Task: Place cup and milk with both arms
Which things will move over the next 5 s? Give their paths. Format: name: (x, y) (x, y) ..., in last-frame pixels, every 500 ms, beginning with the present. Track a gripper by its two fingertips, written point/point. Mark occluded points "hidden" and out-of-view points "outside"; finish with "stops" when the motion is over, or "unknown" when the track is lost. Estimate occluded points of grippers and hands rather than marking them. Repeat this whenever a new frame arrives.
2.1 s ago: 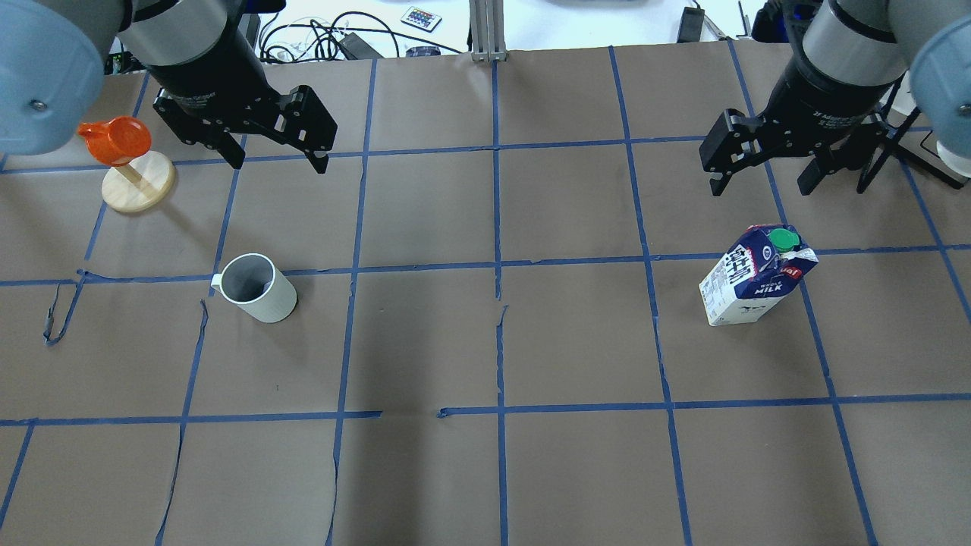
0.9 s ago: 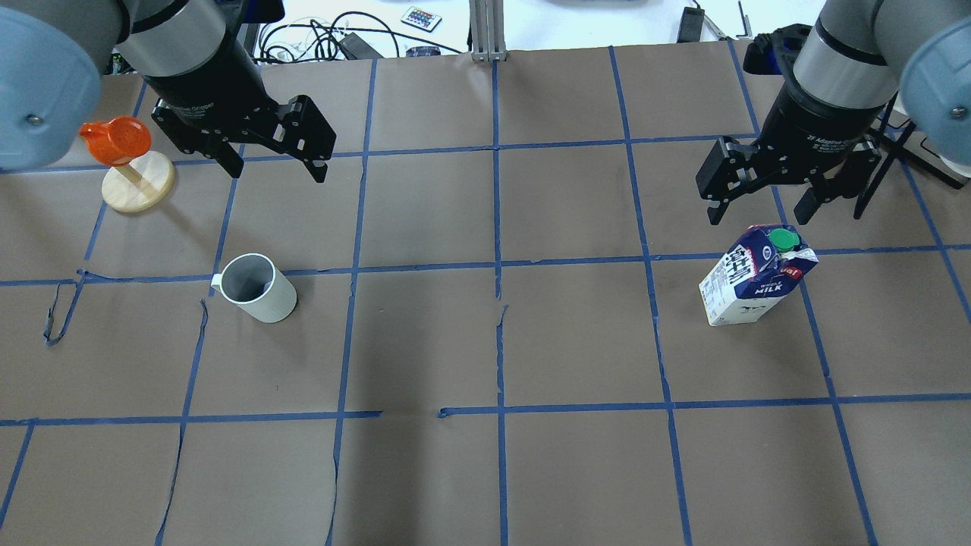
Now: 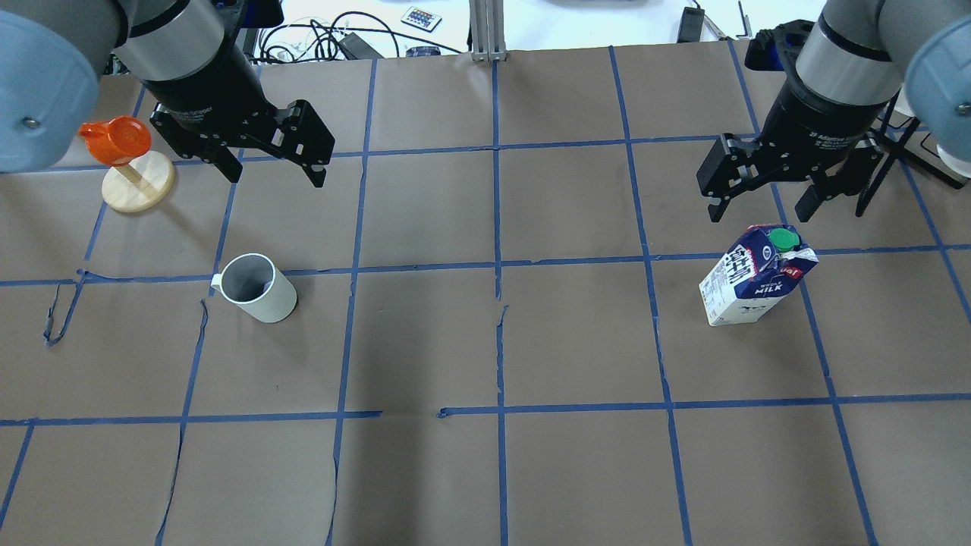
white mug: (256, 287) (256, 287) (256, 287) (256, 287) (255, 287) (257, 283) (265, 270) (307, 251) (385, 225) (444, 228) (489, 243)
robot's left gripper: (242, 178)/(319, 181) (235, 208)/(308, 210) (243, 246)/(306, 245) (247, 272)/(303, 276) (257, 286)/(294, 289) (276, 286)/(279, 286) (292, 259)/(295, 259) (349, 233)/(352, 232) (431, 193)/(433, 192) (486, 206)/(489, 205) (511, 225)/(513, 224)
robot's right gripper: (716, 214)/(796, 214) (712, 206)/(792, 206) (711, 193)/(790, 193) (711, 192)/(789, 192) (710, 187)/(788, 187) stops

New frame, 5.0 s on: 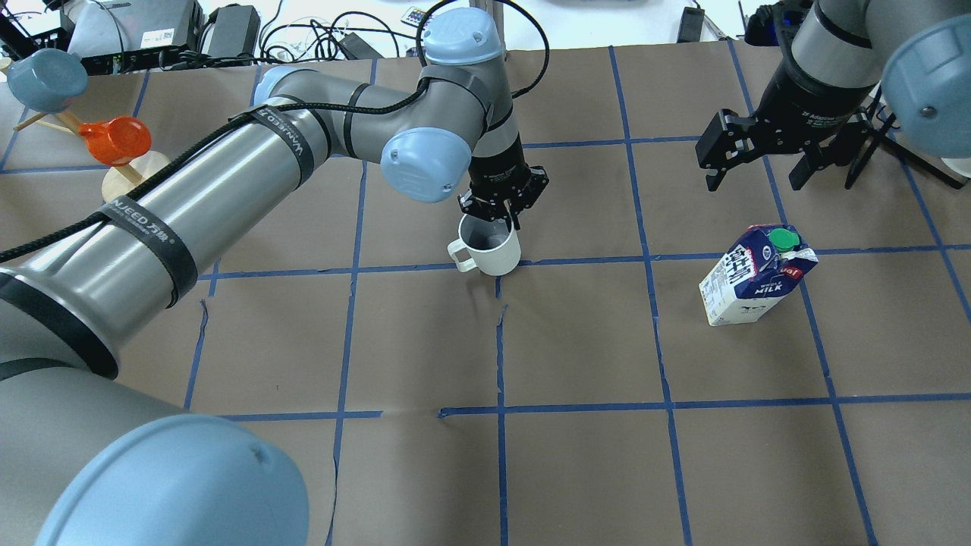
blue and white milk carton: (756, 276) (756, 276) (756, 276) (756, 276) (756, 276) (756, 276) (756, 276) (756, 276) (758, 275) (756, 265) (694, 217)
robot's left gripper: (511, 225)/(513, 224) (513, 242)/(531, 235) (479, 217)/(533, 199) (384, 173)/(450, 155) (294, 200)/(369, 186) (242, 197)/(318, 199) (224, 167)/(300, 166) stops
robot's right gripper: (714, 183)/(791, 182) (715, 180)/(792, 181) (714, 182)/(791, 183) (718, 185)/(795, 186) (762, 210)/(836, 210) (773, 231)/(844, 225) (758, 233)/(827, 230) (751, 246)/(817, 243) (760, 254)/(800, 252) (770, 236)/(795, 235) (723, 188)/(747, 188)

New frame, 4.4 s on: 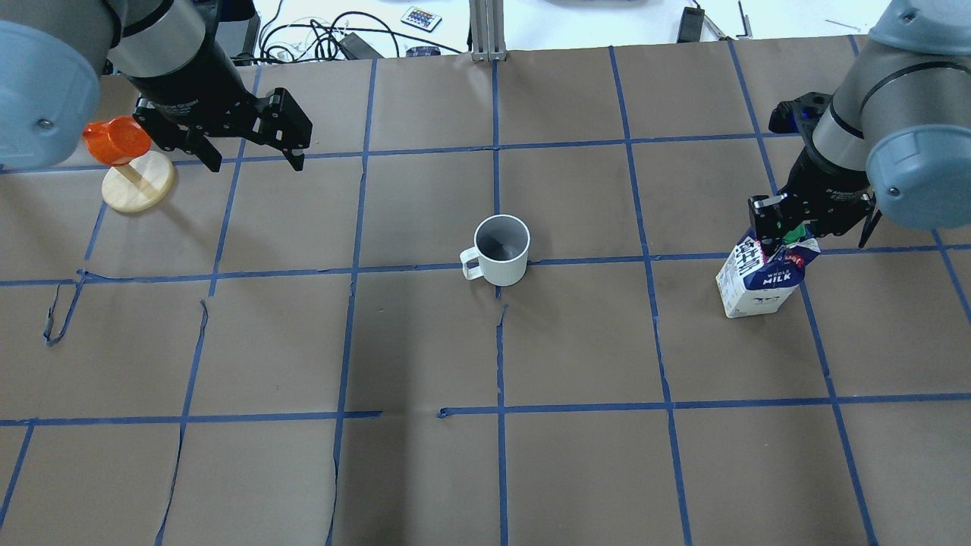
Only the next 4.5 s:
blue and white milk carton: (765, 271) (703, 224) (645, 194) (597, 208) (571, 217) (562, 221) stops
robot's right gripper: (769, 240)/(794, 239) (735, 196)/(759, 196) (637, 165)/(661, 165) (585, 182)/(608, 184) (562, 195)/(585, 198) (548, 200)/(579, 204) (550, 172)/(613, 179) (642, 133)/(713, 141) (718, 159)/(804, 159) (704, 179)/(790, 180)

